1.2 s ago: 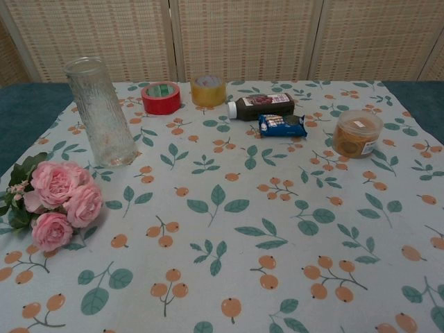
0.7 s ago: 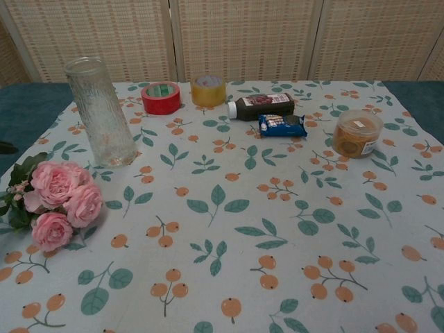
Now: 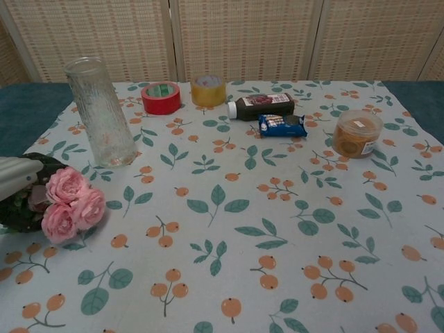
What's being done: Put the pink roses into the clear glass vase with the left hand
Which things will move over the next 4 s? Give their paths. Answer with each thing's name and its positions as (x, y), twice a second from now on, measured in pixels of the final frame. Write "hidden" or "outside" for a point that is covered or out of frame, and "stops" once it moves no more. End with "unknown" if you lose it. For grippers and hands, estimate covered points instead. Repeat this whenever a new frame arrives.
pink rose bouquet: (55, 203) (40, 184) (17, 64) (34, 28) (75, 23) (86, 25) (81, 32) (73, 40) (61, 43)
robot's left hand: (47, 178) (25, 149) outside outside outside outside outside (65, 4) outside

